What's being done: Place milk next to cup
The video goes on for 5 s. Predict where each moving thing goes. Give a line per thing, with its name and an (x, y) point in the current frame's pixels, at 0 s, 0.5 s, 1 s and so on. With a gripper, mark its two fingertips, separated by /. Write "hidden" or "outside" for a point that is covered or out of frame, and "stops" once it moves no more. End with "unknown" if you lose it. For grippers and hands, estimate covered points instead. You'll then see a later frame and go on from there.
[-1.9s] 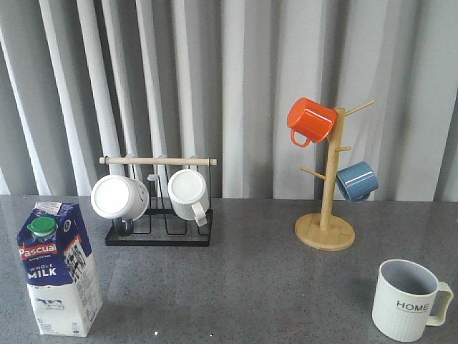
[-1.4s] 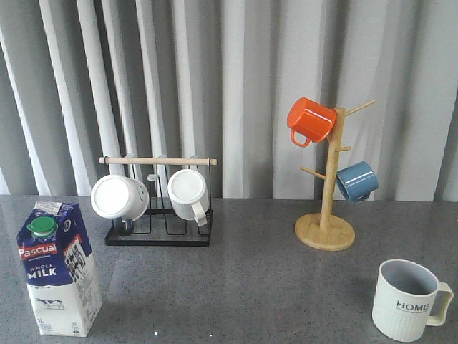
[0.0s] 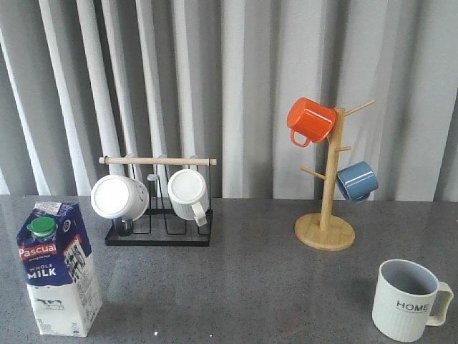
white HOME mug: (409, 300) (409, 300) (409, 300) (409, 300) (387, 292) (366, 284) (344, 276) (276, 276) (265, 283) (256, 289) (256, 289)
robot's right gripper: outside outside outside outside (457, 315)/outside (444, 306)/outside (375, 276)/(377, 276) (284, 293)/(286, 293) (281, 296)/(284, 296) (280, 303)/(295, 299) (334, 243)/(352, 236)

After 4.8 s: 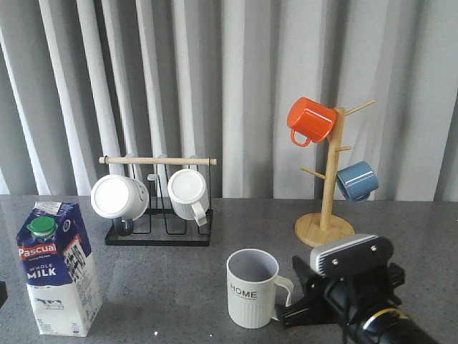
blue and white milk carton: (61, 271) (61, 271) (61, 271) (61, 271) (61, 271) (61, 271) (61, 270) (61, 268) (64, 265) (96, 242) (134, 228)
robot's left gripper: outside outside outside outside outside/(6, 209) (22, 230)/(70, 227) (46, 256)/(77, 254) (49, 254)/(73, 253) (49, 252)/(73, 251) (54, 215)/(79, 212) (134, 212)/(160, 209)
robot's right gripper: (295, 269)/(312, 263) (422, 226)/(438, 223) outside outside stops

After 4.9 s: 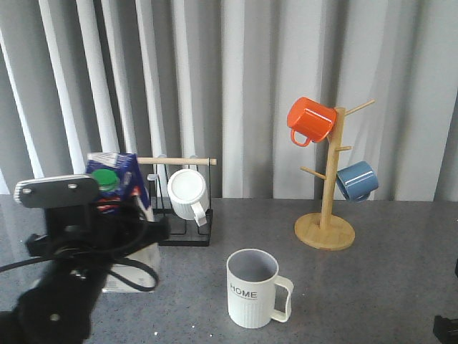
blue and white milk carton: (122, 224) (187, 247) (188, 260) (189, 260) (190, 260) (198, 259) (197, 263) stops
robot's left gripper: (110, 210)/(136, 206) (176, 232)/(200, 228) (180, 248)/(203, 244) (181, 248)/(205, 245) (184, 249)/(208, 247) (189, 262)/(233, 260) (145, 163)/(188, 154) (85, 138)/(86, 138) (205, 58)/(206, 58) (50, 262)/(50, 262) outside

